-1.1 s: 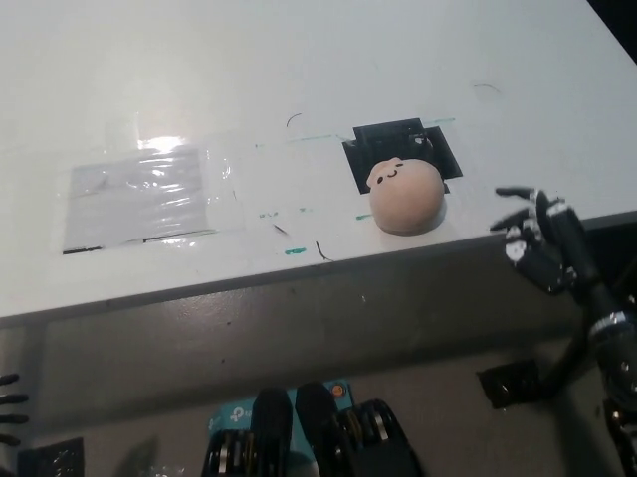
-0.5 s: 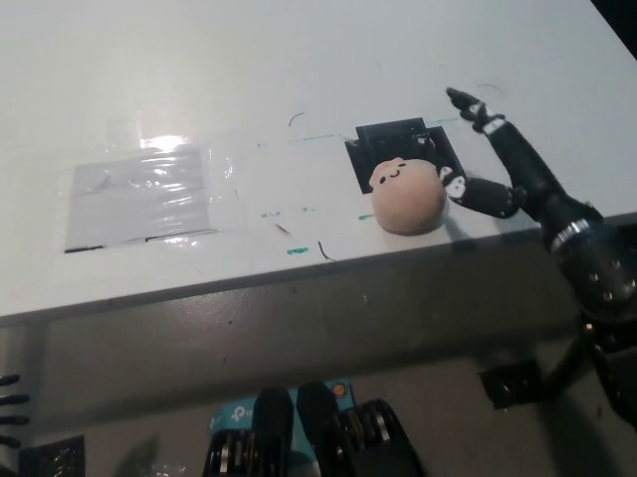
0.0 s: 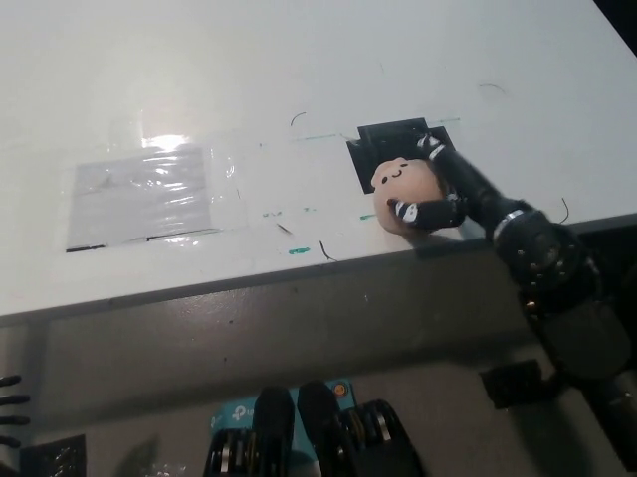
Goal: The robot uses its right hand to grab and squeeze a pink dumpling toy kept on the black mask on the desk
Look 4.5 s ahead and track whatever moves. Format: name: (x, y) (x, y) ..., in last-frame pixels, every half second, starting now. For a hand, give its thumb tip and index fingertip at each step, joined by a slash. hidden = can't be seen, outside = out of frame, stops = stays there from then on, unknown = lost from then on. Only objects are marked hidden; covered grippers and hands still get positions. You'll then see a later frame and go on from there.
pink dumpling toy: (407, 196) (407, 189) (387, 204) (402, 193) (412, 159) (410, 142) (410, 165) (413, 182) (410, 181) (414, 187)
right robot hand: (389, 202)/(418, 137) (375, 188)/(412, 139) (357, 185)/(385, 164) (373, 180)/(400, 154) (385, 148)/(400, 126) (381, 116)/(398, 98) (381, 146)/(396, 105) (380, 172)/(394, 114) (373, 190)/(389, 117) (379, 170)/(394, 86)
left robot hand: (0, 389)/(21, 379) (0, 380)/(19, 368) (0, 378)/(20, 366) (0, 378)/(21, 367) (0, 376)/(19, 364) (0, 369)/(15, 357) (0, 366)/(12, 354) (0, 363)/(10, 350) stops

